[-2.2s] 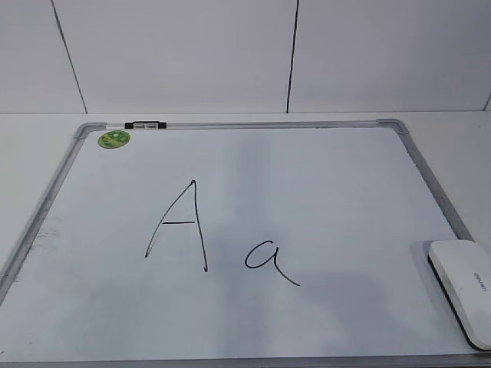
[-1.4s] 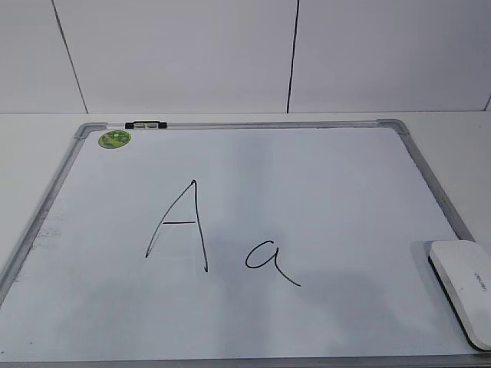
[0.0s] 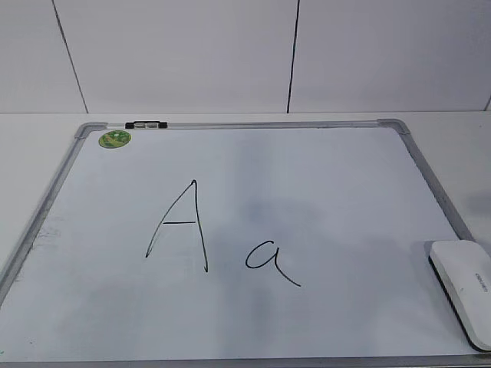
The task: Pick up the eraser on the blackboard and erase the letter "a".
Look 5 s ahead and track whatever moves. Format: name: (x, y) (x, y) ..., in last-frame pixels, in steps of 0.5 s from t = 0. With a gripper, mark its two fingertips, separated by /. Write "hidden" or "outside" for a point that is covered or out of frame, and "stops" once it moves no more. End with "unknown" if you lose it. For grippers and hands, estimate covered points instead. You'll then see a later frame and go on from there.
robot's right gripper: outside outside outside outside (484, 298)/outside (461, 282)/outside (457, 295)/outside (454, 300)/outside (445, 298)/outside stops

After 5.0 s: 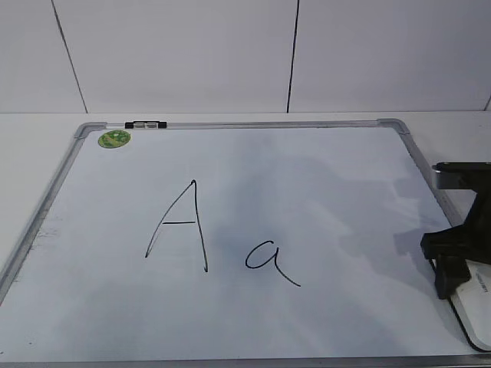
white board eraser: (473, 294) (473, 294) (475, 279) (460, 254) (410, 247) (391, 261) stops
robot's left gripper: outside outside outside outside outside outside outside outside outside/(1, 147) (7, 190)/(25, 190) (20, 210)/(38, 209)
robot's right gripper: (443, 298)/outside (448, 298)/outside (451, 296)/outside (447, 257)/outside (369, 244)/(413, 232) (352, 259)/(395, 242) stops

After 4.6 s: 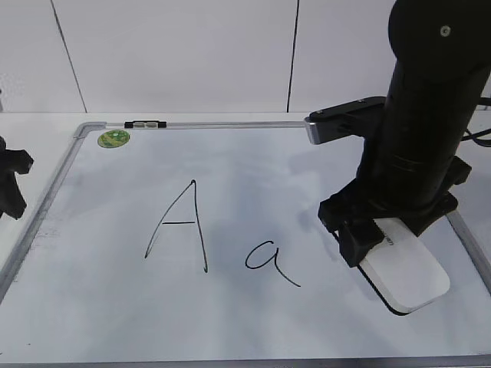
robot's left gripper: (11, 200)/(29, 200) (23, 212)/(40, 211) (25, 218)/(43, 217) (22, 225)/(39, 224) (19, 229)/(36, 229) (18, 229)/(36, 229) (18, 229)/(36, 228) (19, 227)/(37, 227) (21, 233)/(37, 232) (28, 233)/(34, 233) (30, 233)/(33, 232)

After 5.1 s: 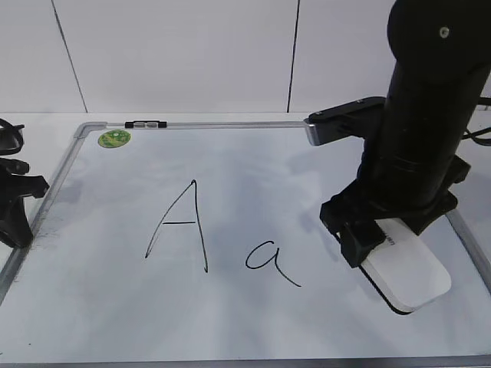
white board eraser: (393, 262) (358, 255) (322, 248) (315, 263) (298, 274) (285, 286) (294, 276) (317, 255) (348, 190) (393, 178) (440, 177)
robot's right gripper: (354, 259)/(396, 240) (329, 260)/(368, 242) (295, 249)/(332, 234) (290, 266)/(326, 250) (267, 282)/(302, 261) (252, 296)/(287, 272) (269, 279)/(305, 261) (291, 262)/(327, 248) (316, 178)/(356, 166) (390, 167)/(434, 160) (421, 172)/(464, 171)

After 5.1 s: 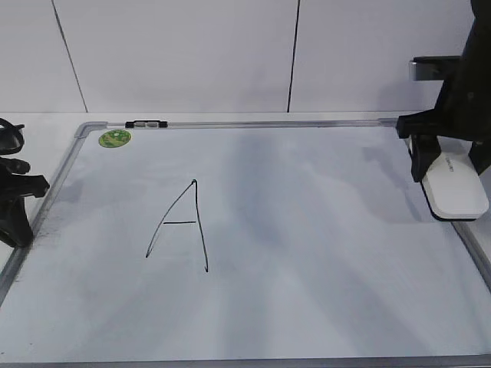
white board eraser: (447, 177) (442, 194) (436, 212) stops
robot's left gripper: (30, 233)/(33, 233) (31, 233)/(33, 233) (31, 233)/(33, 233) (31, 232)/(33, 232) (31, 232)/(33, 232) (31, 232)/(33, 232) (19, 207)/(48, 206) outside/(31, 151) outside outside outside
robot's right gripper: (420, 177)/(463, 176) (410, 202)/(450, 201) (414, 212)/(453, 214) (412, 212)/(451, 215) (412, 212)/(451, 215) (402, 211)/(451, 216) (401, 209)/(450, 213) (406, 175)/(456, 180) (447, 90)/outside outside outside

